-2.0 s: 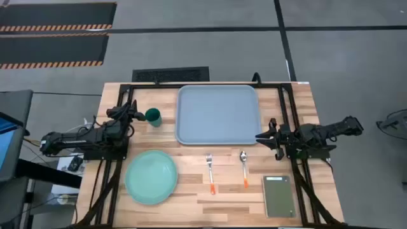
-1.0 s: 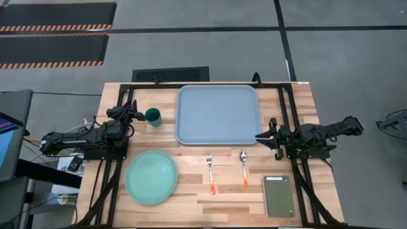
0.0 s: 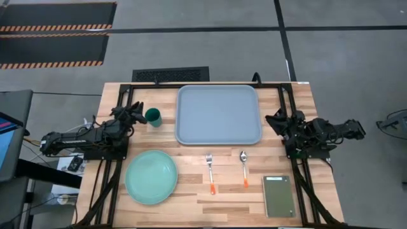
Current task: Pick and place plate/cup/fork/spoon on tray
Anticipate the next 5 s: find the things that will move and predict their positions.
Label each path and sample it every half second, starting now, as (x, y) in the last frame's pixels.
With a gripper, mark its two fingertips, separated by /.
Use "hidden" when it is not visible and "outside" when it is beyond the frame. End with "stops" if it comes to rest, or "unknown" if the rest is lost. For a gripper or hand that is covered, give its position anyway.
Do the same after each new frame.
dark green cup: (153, 118) (153, 118) (153, 118) (153, 118) (153, 118) (153, 118) (153, 118) (157, 114) (169, 99) (186, 85) (186, 85)
robot's left gripper: (140, 102)/(144, 103) (154, 110)/(155, 112) (148, 101)/(150, 105) (147, 97)/(154, 104) (139, 96)/(146, 101) (142, 106)/(149, 111) (144, 112)/(150, 116) (147, 114)/(148, 115) (158, 101)/(158, 101) (181, 79)/(181, 79) (181, 80)/(181, 80)
robot's right gripper: (267, 119)/(266, 116) (265, 119)/(264, 117) (266, 120)/(265, 116) (261, 103)/(265, 96) (256, 102)/(262, 94) (255, 103)/(261, 95) (253, 104)/(259, 96) (251, 106)/(258, 98) (251, 105)/(257, 97) (246, 105)/(253, 98) (246, 106)/(253, 98)

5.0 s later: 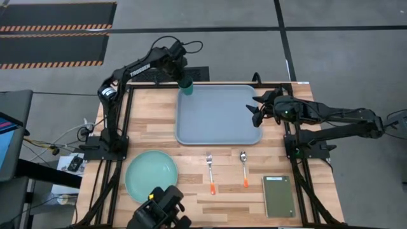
mint green plate: (151, 177) (151, 177) (151, 177) (151, 177) (151, 177) (151, 177) (151, 177) (151, 177) (151, 177) (152, 176) (162, 171)
robot's left gripper: (181, 80)/(181, 80) (180, 83)/(180, 83) (180, 83)/(180, 83) (180, 82)/(181, 83) (180, 76)/(184, 79) (172, 83)/(176, 87) (160, 113)/(164, 118) (152, 137)/(156, 142) (153, 146)/(155, 152) (148, 148)/(151, 153) (150, 152)/(150, 153)

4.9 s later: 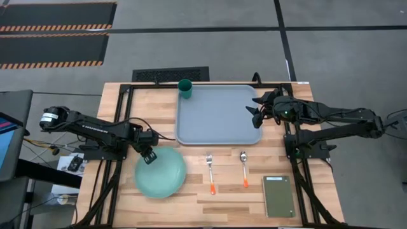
mint green plate: (160, 172) (170, 170) (181, 151) (191, 131) (195, 122) (196, 122) (197, 121) (200, 120) stops
robot's left gripper: (150, 152)/(150, 153) (153, 155)/(153, 155) (161, 135)/(161, 135) (169, 115)/(169, 115) (175, 116)/(175, 116) (176, 117)/(176, 117) (174, 115)/(177, 115) (175, 113)/(178, 114) (181, 126)/(183, 127) (179, 118)/(180, 120) (183, 139)/(184, 141)
robot's right gripper: (246, 107)/(252, 100) (246, 107)/(252, 99) (246, 107)/(252, 99) (246, 107)/(252, 99) (246, 107)/(252, 99) (246, 107)/(252, 99) (246, 107)/(252, 99) (246, 107)/(253, 100) (246, 125)/(253, 121) (222, 148)/(228, 142) (221, 157)/(226, 150)

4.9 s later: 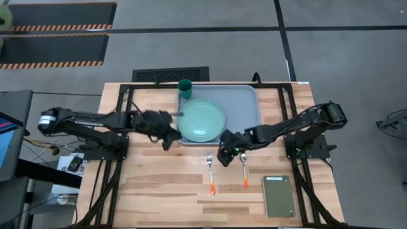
fork with orange handle: (211, 174) (211, 174) (211, 174) (211, 174) (211, 174) (211, 174) (211, 175) (216, 174) (224, 159) (231, 117) (240, 114)
robot's left gripper: (181, 134)/(182, 136) (195, 147)/(197, 151) (195, 143)/(199, 149) (194, 139)/(199, 145) (200, 152)/(205, 157) (208, 152)/(214, 156) (211, 155)/(211, 155) (215, 160)/(215, 160) (230, 134)/(230, 134) (233, 92)/(233, 92) (243, 95)/(243, 95)
robot's right gripper: (217, 156)/(223, 150) (226, 153)/(231, 146) (232, 142)/(237, 135) (232, 131)/(237, 124) (231, 130)/(236, 123) (231, 134)/(235, 125) (231, 135)/(235, 126) (235, 132)/(238, 123) (250, 124)/(251, 115) stops

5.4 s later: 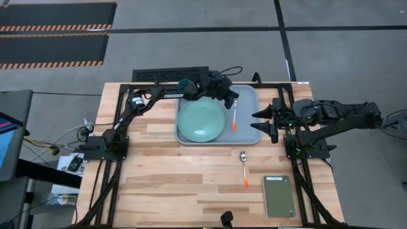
robot's left gripper: (239, 95)/(239, 95) (235, 98)/(235, 98) (232, 98)/(233, 99) (231, 96)/(233, 99) (237, 96)/(239, 100) (231, 101)/(232, 107) (232, 121)/(236, 128) (245, 145)/(248, 151) (246, 147)/(247, 153) (243, 150)/(244, 155) (242, 152)/(243, 155)
robot's right gripper: (251, 125)/(252, 115) (251, 125)/(252, 115) (251, 125)/(252, 115) (251, 125)/(252, 115) (255, 119)/(260, 111) (253, 141)/(259, 134) (261, 160)/(266, 153) (266, 162)/(271, 155) (274, 171)/(279, 164) stops

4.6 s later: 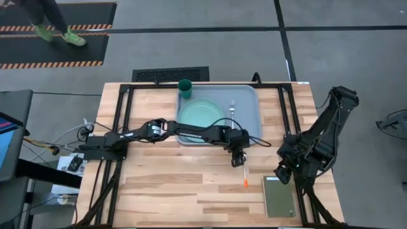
spoon with orange handle: (244, 169) (241, 169) (238, 168) (240, 168) (240, 164) (248, 146) (257, 124) (252, 119) (247, 115) (244, 114) (243, 117)
robot's left gripper: (243, 151)/(243, 155) (243, 153)/(243, 155) (244, 155)/(244, 155) (245, 156)/(245, 156) (245, 152)/(245, 152) (252, 132)/(252, 132) (255, 100)/(255, 100) (248, 89)/(248, 89) (244, 95)/(244, 95) (242, 102)/(242, 102) (241, 101)/(241, 101)

